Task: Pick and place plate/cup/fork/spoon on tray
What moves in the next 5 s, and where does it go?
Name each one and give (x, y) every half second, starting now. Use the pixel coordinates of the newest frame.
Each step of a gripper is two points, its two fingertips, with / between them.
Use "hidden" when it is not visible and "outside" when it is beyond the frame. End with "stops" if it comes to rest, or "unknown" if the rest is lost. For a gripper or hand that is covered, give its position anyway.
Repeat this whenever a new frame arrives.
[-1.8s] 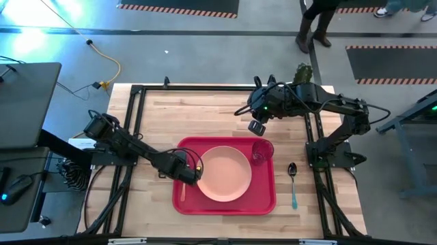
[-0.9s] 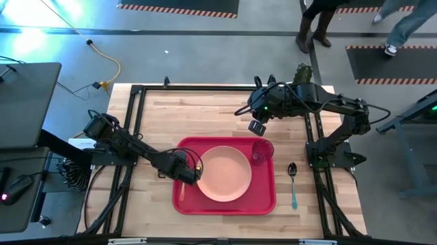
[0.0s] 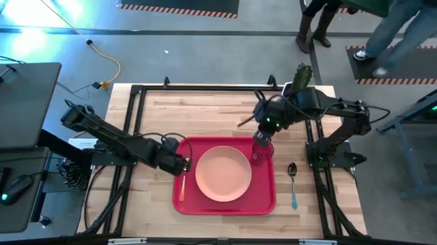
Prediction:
spoon with blue handle: (293, 186) (293, 186) (293, 186) (293, 186) (293, 186) (293, 186) (293, 186) (293, 186) (295, 186) (294, 183) (288, 171)
robot's left gripper: (180, 161)/(182, 161) (178, 151)/(179, 152) (176, 150)/(176, 151) stops
robot's right gripper: (259, 130)/(261, 127) (263, 154)/(266, 152) (266, 184)/(269, 182) (272, 203)/(276, 202) (283, 203)/(290, 201) (290, 192)/(296, 190) (292, 189)/(298, 187) (292, 186)/(297, 185) (293, 186)/(294, 185) (293, 187)/(293, 187) (293, 176)/(293, 176)

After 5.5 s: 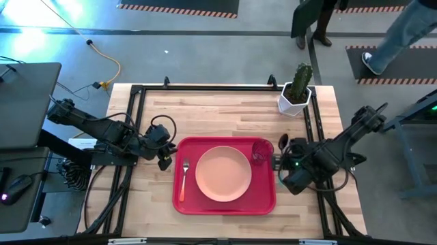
spoon with blue handle: (281, 159) (260, 138) (238, 118) (228, 99) (224, 91) (222, 100) (220, 106) (220, 109) (221, 111) stops
robot's right gripper: (281, 160)/(281, 160) (259, 138)/(259, 138) (230, 122)/(230, 122) (227, 92)/(227, 92) (223, 91)/(223, 91) (220, 101)/(220, 101) (219, 107)/(219, 107) (217, 109)/(217, 109) (220, 110)/(220, 110) (221, 114)/(221, 114) (223, 115)/(224, 115)

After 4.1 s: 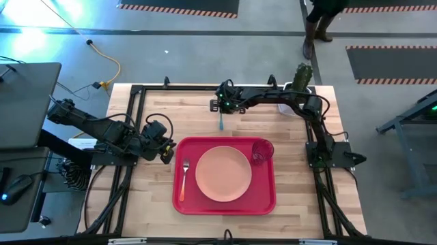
robot's left gripper: (173, 141)/(176, 144) (174, 141)/(176, 144) (174, 141)/(176, 144) (174, 141)/(176, 144) (174, 141)/(176, 144) (174, 135)/(177, 138) (175, 124)/(178, 126) (178, 110)/(181, 111) (195, 85)/(198, 86) (206, 74)/(209, 75) (212, 87)/(216, 87)
robot's right gripper: (220, 111)/(220, 111) (221, 114)/(221, 114) (223, 114)/(224, 114) (222, 114)/(224, 114) (222, 103)/(224, 103) (213, 98)/(215, 98) (222, 102)/(224, 100) (243, 91)/(245, 89) (265, 83)/(266, 80) (268, 85)/(269, 83) (269, 88)/(271, 86)

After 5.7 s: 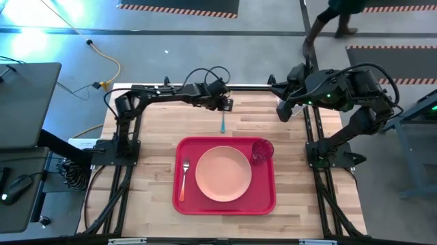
robot's left gripper: (219, 106)/(223, 106) (223, 111)/(226, 111) (223, 111)/(226, 112) (225, 111)/(228, 112) (216, 106)/(219, 106) (220, 108)/(224, 109) (223, 111)/(226, 111) (222, 110)/(226, 110) (226, 106)/(229, 106) (233, 97)/(235, 97) (230, 100)/(230, 100)

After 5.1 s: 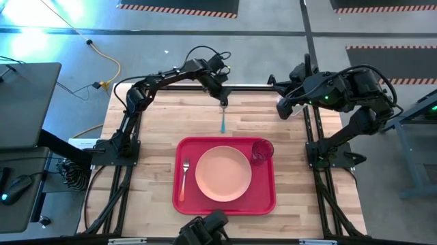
robot's left gripper: (226, 102)/(226, 102) (211, 103)/(211, 103) (221, 76)/(221, 76) (225, 74)/(225, 74) (229, 101)/(229, 101) (230, 108)/(230, 108) (229, 111)/(229, 111) (223, 110)/(223, 110) (223, 111)/(223, 111) (222, 109)/(222, 109) (221, 95)/(221, 95)
robot's right gripper: (274, 88)/(275, 86) (278, 78)/(280, 77) (273, 80)/(275, 78) (275, 73)/(277, 72) (273, 74)/(275, 73) (273, 75)/(275, 74) (273, 75)/(275, 74) (272, 75)/(275, 73) (269, 76)/(271, 75) (268, 77)/(270, 76) (265, 77)/(268, 76)

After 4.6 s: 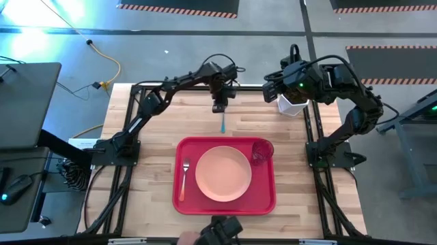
robot's left gripper: (222, 108)/(222, 108) (221, 92)/(221, 92) (205, 76)/(205, 76) (185, 59)/(185, 59) (176, 60)/(176, 60) stops
robot's right gripper: (268, 77)/(270, 76) (264, 77)/(266, 76) (251, 72)/(254, 71) (232, 65)/(239, 63) (222, 75)/(228, 74) (222, 89)/(228, 88) (219, 103)/(225, 102) (220, 110)/(225, 109) (221, 114)/(226, 113) stops

